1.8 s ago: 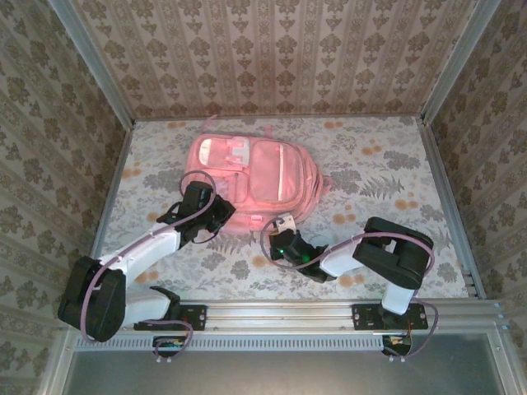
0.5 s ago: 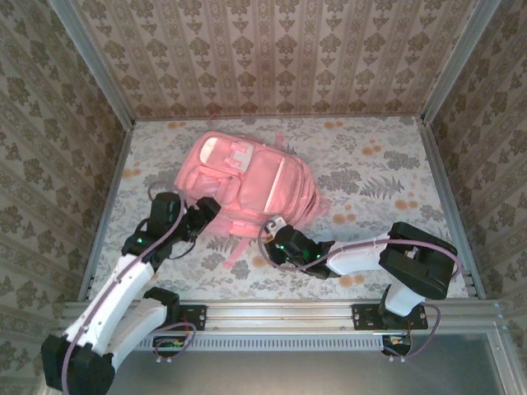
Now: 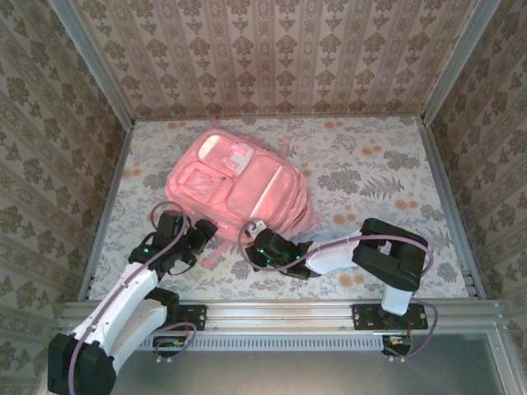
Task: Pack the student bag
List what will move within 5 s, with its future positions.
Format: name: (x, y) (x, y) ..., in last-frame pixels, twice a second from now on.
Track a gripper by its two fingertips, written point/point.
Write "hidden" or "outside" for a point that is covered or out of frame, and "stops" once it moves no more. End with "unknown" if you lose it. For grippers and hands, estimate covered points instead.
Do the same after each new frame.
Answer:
pink backpack: (238, 185) (234, 184) (235, 182) (236, 181) (236, 179) (236, 173) (235, 171) (235, 171) (235, 172) (235, 173) (230, 172)
robot's left gripper: (202, 249)/(214, 230) (207, 238)/(213, 228) (213, 229)/(215, 227) (216, 226)/(217, 225) (217, 224)/(217, 224) (199, 216)/(207, 206) (208, 229)/(215, 218) (215, 221)/(216, 220) (216, 221)/(216, 220) (215, 221)/(216, 221) (190, 217)/(198, 207)
robot's right gripper: (249, 248)/(249, 247) (237, 246)/(237, 246) (240, 245)/(241, 244) (253, 244)/(253, 244) (265, 242)/(265, 242) (233, 238)/(233, 237) (230, 238)/(230, 238) (232, 239)/(232, 238) (242, 239)/(242, 239) (251, 239)/(252, 239) (228, 237)/(228, 237)

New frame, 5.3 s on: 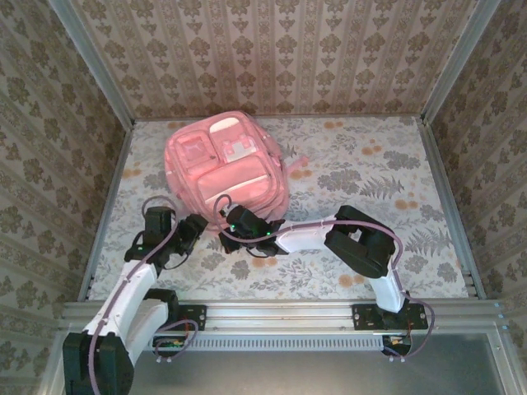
robot's left gripper: (198, 236)/(206, 223) (208, 232)/(212, 224) (211, 227)/(212, 224) (208, 227)/(213, 220) (215, 216)/(220, 209) (213, 226)/(217, 220) (215, 231)/(219, 224) (219, 223)/(219, 223) (218, 222)/(218, 222) (216, 220)/(216, 220) (188, 218)/(190, 215)
robot's right gripper: (223, 236)/(223, 235) (223, 236)/(223, 235) (230, 238)/(231, 238) (238, 238)/(238, 238) (239, 240)/(240, 239) (241, 239)/(241, 239) (241, 239)/(241, 239) (244, 240)/(244, 239) (254, 235)/(254, 235) (262, 228)/(262, 227) (228, 234)/(229, 234)

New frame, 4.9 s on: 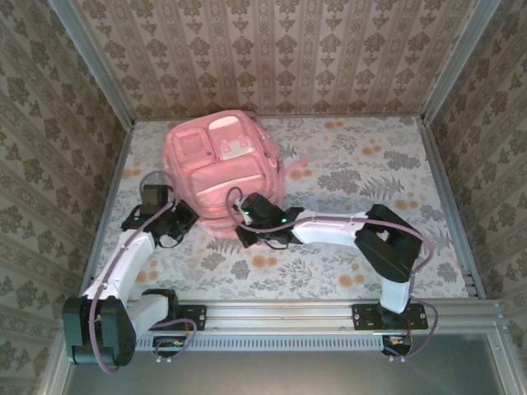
robot's left gripper: (196, 218)/(197, 218) (193, 234)/(200, 222) (201, 237)/(207, 224) (202, 233)/(208, 220) (203, 234)/(208, 224) (204, 231)/(208, 224) (206, 227)/(207, 225) (206, 224)/(206, 224) stops
robot's right gripper: (239, 232)/(240, 232) (221, 234)/(221, 233) (221, 233)/(222, 233) (221, 233)/(221, 233) (222, 233)/(222, 233) (229, 233)/(229, 233) (236, 229)/(237, 229) (243, 227)/(243, 227) (248, 225)/(249, 225) (253, 220)/(253, 220) (263, 218)/(264, 218)

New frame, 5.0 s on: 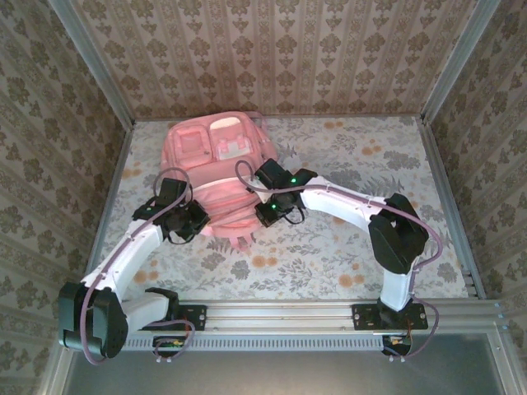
robot's left gripper: (205, 221)/(205, 221) (180, 218)/(188, 210) (194, 239)/(205, 222) (192, 241)/(201, 225) (194, 231)/(194, 229) (193, 230)/(193, 230) (193, 230)/(193, 230) (180, 235)/(188, 223) (192, 240)/(202, 225) (198, 231)/(199, 231) (198, 231)/(198, 231)
robot's right gripper: (264, 218)/(264, 218) (239, 228)/(239, 228) (223, 234)/(223, 233) (213, 239)/(213, 238) (220, 236)/(221, 236) (230, 232)/(230, 232) (245, 224)/(245, 224) (240, 227)/(240, 226) (233, 228)/(233, 228) (241, 226)/(241, 226) (255, 216)/(255, 216)

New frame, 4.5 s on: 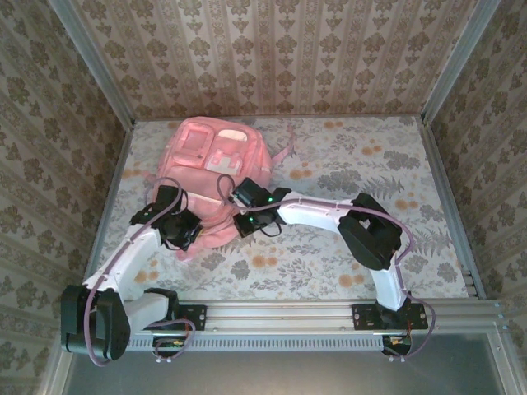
pink backpack: (212, 180) (221, 182) (231, 184) (243, 187) (260, 191) stops
robot's left gripper: (198, 231)/(199, 231) (198, 231)/(198, 231) (197, 229)/(213, 212) (186, 203)/(207, 192) (167, 191)/(195, 185) (151, 188)/(181, 185) (153, 197)/(181, 193) (160, 184)/(188, 184) stops
robot's right gripper: (241, 226)/(241, 226) (255, 216)/(256, 216) (269, 207)/(269, 207) (311, 211)/(311, 211) (316, 193)/(345, 193) (330, 179)/(361, 176) (374, 186)/(404, 194) (357, 180)/(385, 182) stops

